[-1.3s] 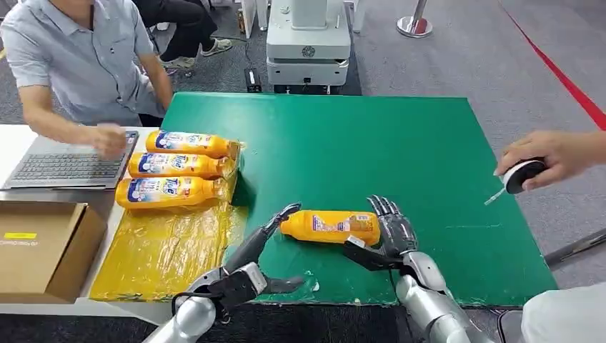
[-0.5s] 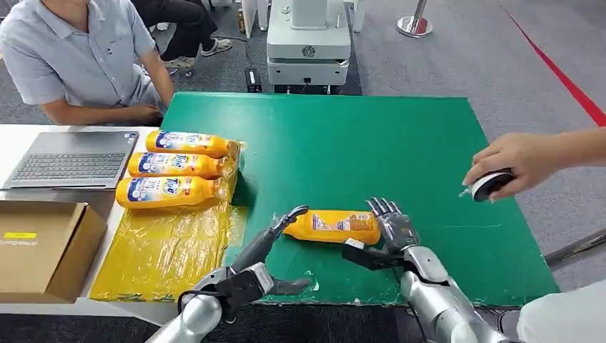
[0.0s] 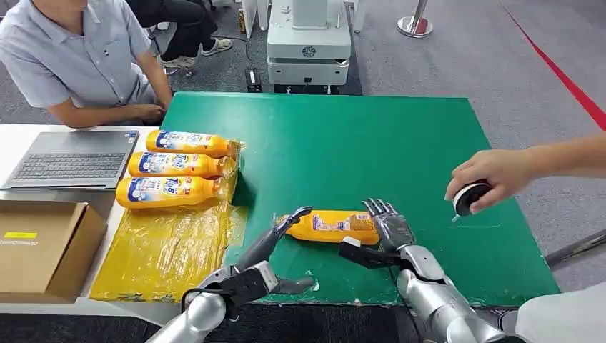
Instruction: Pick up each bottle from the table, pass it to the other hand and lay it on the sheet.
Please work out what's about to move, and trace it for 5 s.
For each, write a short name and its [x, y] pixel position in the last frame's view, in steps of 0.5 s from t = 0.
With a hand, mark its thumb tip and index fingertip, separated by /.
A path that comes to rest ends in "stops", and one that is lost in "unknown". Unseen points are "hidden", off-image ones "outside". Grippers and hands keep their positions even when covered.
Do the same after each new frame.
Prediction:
orange drink bottle: [329, 226] [329, 226] [329, 226] [329, 226] [329, 226] [329, 226] [330, 225] [331, 225] [330, 220] [347, 206] [348, 191]
black and white handheld device with strap: [472, 197] [469, 199] [466, 202] [462, 204] [456, 216] [448, 221] [443, 217] [444, 212] [459, 177] [496, 150] [529, 147]
left robot hand: [314, 281]/[312, 208] [314, 280]/[312, 207] [314, 278]/[312, 205] [313, 276]/[312, 204] [315, 276]/[315, 203] [316, 275]/[316, 202] [316, 273]/[315, 200] [316, 273]/[315, 199] [312, 267]/[302, 191] [298, 258]/[276, 186] [294, 254]/[272, 198]
right robot hand: [342, 249]/[364, 202] [345, 246]/[365, 201] [349, 242]/[367, 200] [352, 239]/[369, 199] [347, 243]/[363, 205] [346, 246]/[361, 208] [350, 246]/[363, 209] [354, 243]/[365, 211] [358, 242]/[366, 211] [373, 241]/[383, 205] [368, 236]/[384, 198]
standing person's hand: [472, 208]/[446, 198] [469, 210]/[443, 201] [466, 212]/[440, 204] [464, 213]/[437, 208] [459, 227]/[431, 221] [451, 235]/[424, 225] [444, 230]/[421, 218] [446, 223]/[423, 214] [461, 183]/[440, 180] [499, 150]/[476, 155] [534, 145]/[506, 156]

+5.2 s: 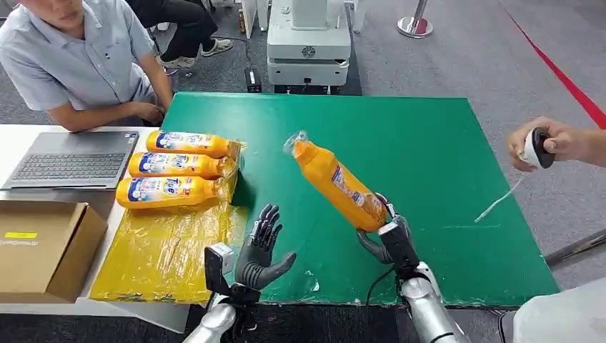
orange drink bottle: [340, 186] [318, 192] [297, 199] [278, 205] [271, 211] [270, 211] [268, 211] [255, 203] [229, 203] [200, 205] [200, 228]
black and white handheld device with strap: [539, 148] [562, 163] [585, 178] [603, 190] hidden [604, 185] [599, 189] [593, 191] [590, 194] [588, 197] [592, 199]
left robot hand: [295, 254]/[276, 207] [291, 245]/[272, 198] [287, 237]/[267, 190] [283, 231]/[265, 182] [278, 234]/[273, 175] [282, 233]/[280, 179] [282, 230]/[284, 190] [263, 226]/[264, 180] [241, 227]/[237, 181] [218, 230]/[211, 185] [212, 249]/[215, 210]
right robot hand: [359, 232]/[377, 194] [343, 238]/[357, 198] [327, 243]/[336, 201] [314, 248]/[319, 204] [311, 252]/[315, 207] [311, 256]/[313, 207] [311, 268]/[313, 209] [320, 274]/[329, 213] [330, 276]/[342, 216] [338, 276]/[355, 219] [338, 278]/[355, 221]
standing person's hand: [545, 145]/[515, 158] [565, 154]/[538, 175] [584, 163]/[561, 192] [600, 171]/[580, 206] [604, 176]/[583, 208] [603, 177]/[588, 208] [602, 171]/[581, 204] [603, 179]/[570, 203] [601, 186]/[566, 205] [597, 190]/[563, 208] [601, 193]/[568, 211]

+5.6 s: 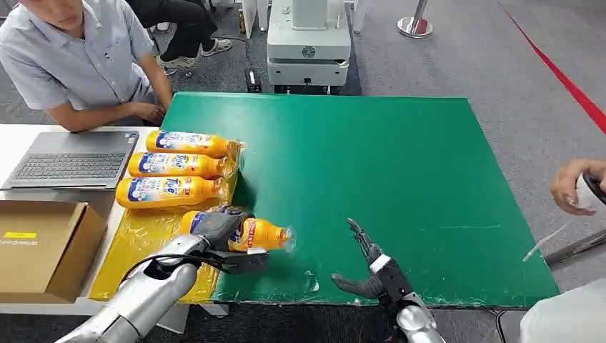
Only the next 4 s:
orange drink bottle: [234, 232] [221, 225] [209, 220] stops
left robot hand: [250, 256]/[250, 214] [242, 247]/[237, 208] [235, 240]/[226, 204] [232, 240]/[223, 203] [234, 242]/[227, 203] [246, 251]/[239, 206] [252, 255]/[238, 204] [259, 260]/[238, 202] [264, 263]/[238, 201]
right robot hand: [332, 277]/[348, 219] [328, 276]/[343, 219] [324, 275]/[339, 219] [323, 275]/[338, 219] [325, 276]/[341, 222] [331, 278]/[349, 223] [336, 273]/[361, 218] [340, 268]/[374, 213] [344, 264]/[383, 208]
standing person's hand: [602, 184]/[570, 202] [600, 181]/[568, 199] [598, 179]/[566, 196] [595, 179]/[563, 196] [592, 183]/[560, 198] [589, 186]/[557, 200] outside outside outside
seated person's left hand (as seen): [153, 106]/[162, 116] [153, 106]/[162, 116] [153, 106]/[162, 116] [153, 106]/[162, 116] [153, 106]/[162, 116] [150, 107]/[157, 117] [130, 114]/[133, 123] [111, 121]/[108, 129] [96, 126]/[89, 135]

